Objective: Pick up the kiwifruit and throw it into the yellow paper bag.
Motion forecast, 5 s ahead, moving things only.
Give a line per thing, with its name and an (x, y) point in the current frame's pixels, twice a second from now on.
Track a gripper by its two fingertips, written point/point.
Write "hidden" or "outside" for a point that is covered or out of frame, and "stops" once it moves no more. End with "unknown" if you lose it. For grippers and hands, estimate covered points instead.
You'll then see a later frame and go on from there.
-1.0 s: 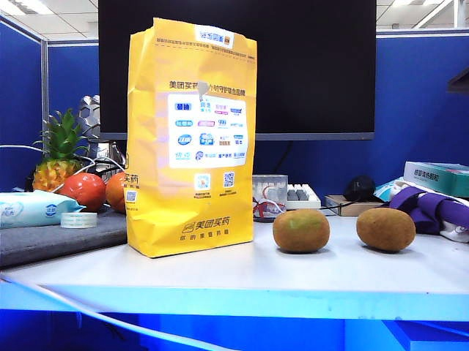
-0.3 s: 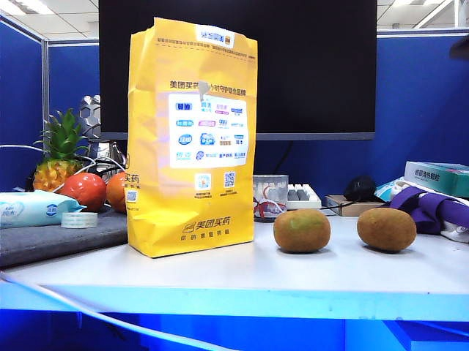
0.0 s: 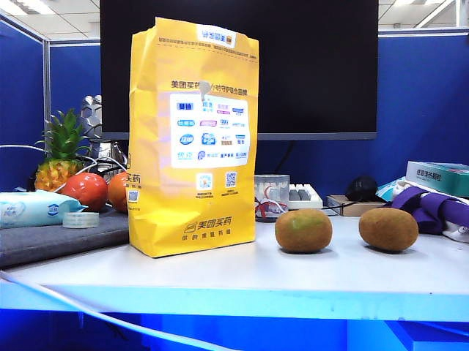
brown kiwifruit: (386, 230) (386, 230) (386, 230) (386, 230) (386, 229) (375, 188) (361, 114) hidden (207, 4) hidden hidden
robot's left gripper: (6, 36)/(46, 2) (41, 34)/(83, 23) outside outside outside outside outside outside outside outside outside
robot's right gripper: outside (394, 113)/(453, 120) (375, 159)/(425, 168) (377, 194)/(427, 202) (378, 228)/(429, 239) (391, 227)/(413, 231) (354, 76)/(372, 83) outside outside/(233, 18) outside outside

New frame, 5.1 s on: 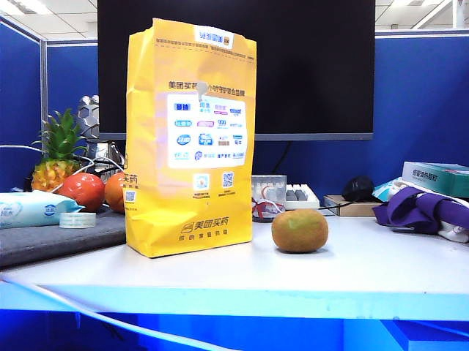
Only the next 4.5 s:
robot's right gripper: outside (413, 15)/(464, 48) (436, 167)/outside (442, 154)/outside outside outside outside outside (443, 127)/outside (435, 122)/outside

